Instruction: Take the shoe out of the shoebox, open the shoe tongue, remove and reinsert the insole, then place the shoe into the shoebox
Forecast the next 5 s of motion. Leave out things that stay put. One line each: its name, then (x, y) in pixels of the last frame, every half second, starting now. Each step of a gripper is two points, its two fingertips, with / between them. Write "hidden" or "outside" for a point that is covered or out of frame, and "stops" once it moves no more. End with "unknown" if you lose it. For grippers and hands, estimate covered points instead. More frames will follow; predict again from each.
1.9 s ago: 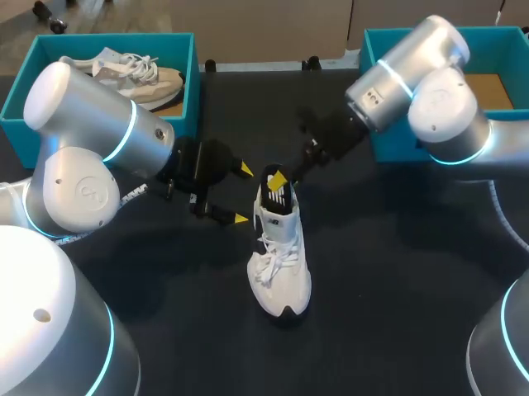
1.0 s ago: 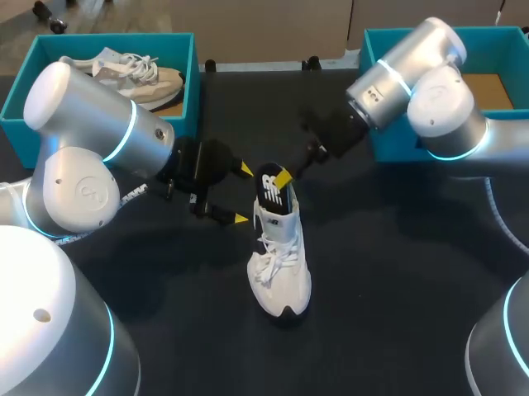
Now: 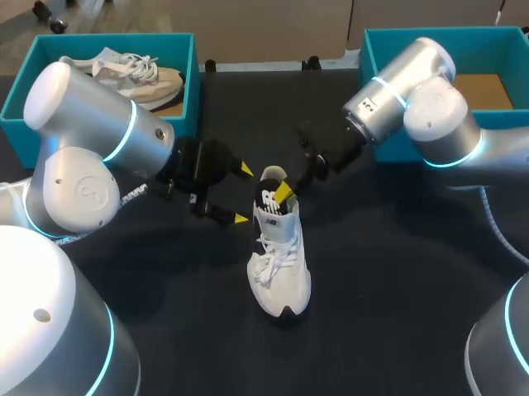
robot's left gripper: (248, 179)/(244, 219) (248, 179)/(244, 219) (248, 179)/(244, 219) (248, 179)/(244, 219) (248, 179)/(244, 219) (248, 179)/(244, 219) (248, 179)/(244, 219) (241, 172)/(238, 211) (209, 147)/(205, 185) (182, 125)/(180, 164) (157, 107)/(160, 145)
robot's right gripper: (276, 202)/(277, 202) (270, 195)/(277, 198) (266, 187)/(281, 191) (266, 183)/(281, 188) (268, 170)/(286, 174) (277, 159)/(292, 161) (283, 154)/(299, 155) (288, 153)/(307, 156) (298, 159)/(328, 163) (298, 163)/(329, 166) (308, 168)/(313, 168)

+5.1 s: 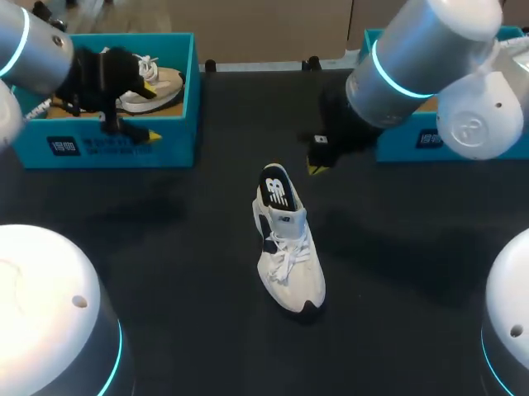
robot's right gripper: (310, 170)/(311, 170) (308, 170)/(308, 170) (302, 177)/(302, 177) (286, 187)/(286, 187) (280, 204)/(280, 204) (289, 214)/(289, 214) (289, 223)/(289, 223) (287, 230)/(287, 230) (285, 206)/(285, 206) (285, 208)/(285, 208) (285, 204)/(285, 204)

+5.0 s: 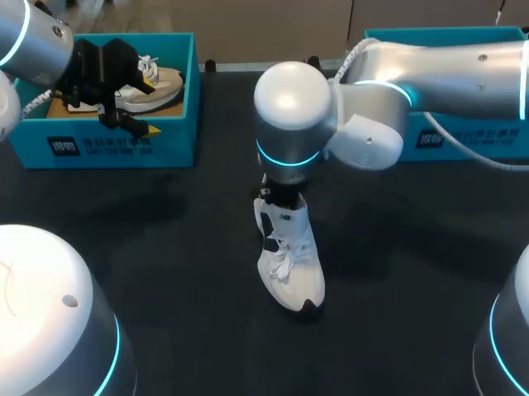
robot's right gripper: (285, 204)/(285, 204) (279, 184)/(279, 184) (275, 197)/(275, 197) (280, 211)/(280, 211) (281, 212)/(281, 212) (283, 203)/(283, 203) (283, 208)/(283, 208) (278, 209)/(278, 209) (274, 212)/(274, 212) (274, 209)/(274, 209) (281, 206)/(281, 206)

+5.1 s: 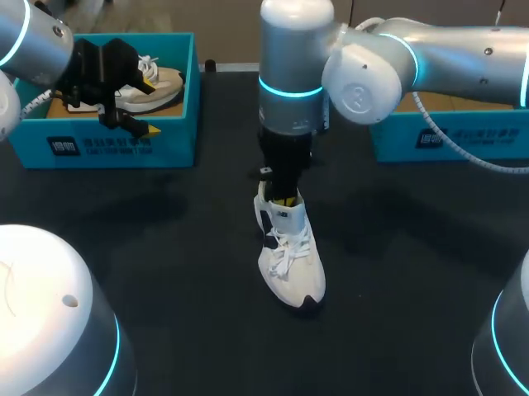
robot's right gripper: (283, 208)/(283, 208) (282, 215)/(288, 214) (264, 218)/(301, 214) (263, 219)/(305, 215) (261, 214)/(303, 209) (257, 199)/(302, 194) (261, 205)/(310, 201) (271, 224)/(305, 225) (280, 231)/(301, 232) (263, 227)/(304, 229) (275, 222)/(295, 223)

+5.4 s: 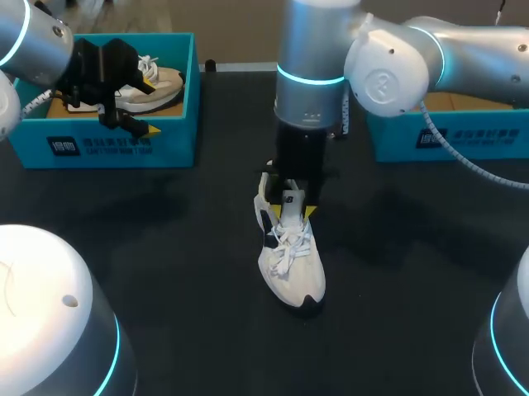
robot's right gripper: (280, 217)/(301, 217) (280, 214)/(302, 214) (284, 210)/(298, 210) (285, 205)/(300, 205) (278, 200)/(292, 200) (279, 196)/(294, 195) (277, 202)/(295, 201) (277, 187)/(303, 178) (265, 189)/(305, 172) (280, 170)/(308, 139) (288, 169)/(296, 130)

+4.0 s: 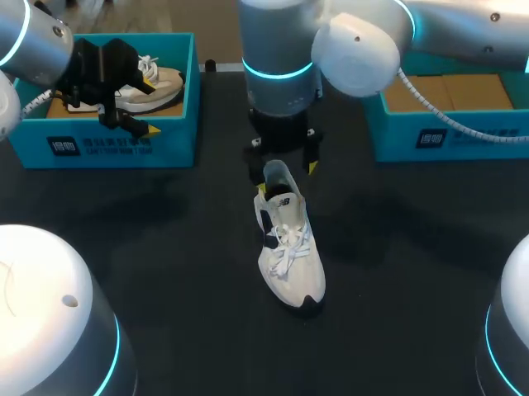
white sneaker: (288, 242) (288, 242) (288, 242) (288, 242) (288, 242) (288, 242) (298, 230) (309, 208) (321, 167) (337, 143) (334, 145)
black insole with white logo: (288, 243) (288, 243) (288, 243) (288, 243) (288, 243) (288, 243) (297, 232) (308, 210) (320, 170) (336, 145) (333, 147)
robot's right gripper: (265, 189)/(305, 172) (280, 170)/(308, 139) (288, 169)/(296, 130) (274, 182)/(269, 145) (281, 185)/(275, 156) (279, 186)/(275, 170) (279, 179)/(279, 175) (292, 153)/(291, 149) (300, 108)/(299, 103) (313, 81)/(312, 76) (314, 80)/(312, 75)

